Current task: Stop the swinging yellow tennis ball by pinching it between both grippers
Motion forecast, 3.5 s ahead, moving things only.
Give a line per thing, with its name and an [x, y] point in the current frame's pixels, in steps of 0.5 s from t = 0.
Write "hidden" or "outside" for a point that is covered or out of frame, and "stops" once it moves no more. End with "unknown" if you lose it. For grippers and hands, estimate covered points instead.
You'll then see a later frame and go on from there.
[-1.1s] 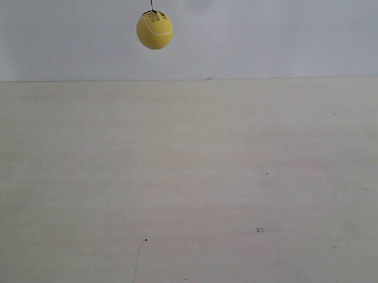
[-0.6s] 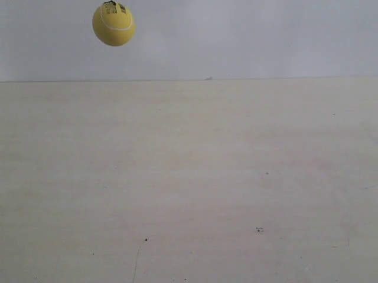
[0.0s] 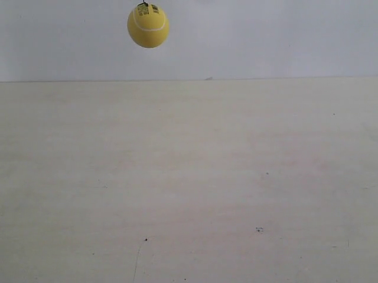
yellow tennis ball: [148, 26] [133, 37] [151, 40] [132, 40] [128, 54] [140, 47] [137, 59] [146, 51]

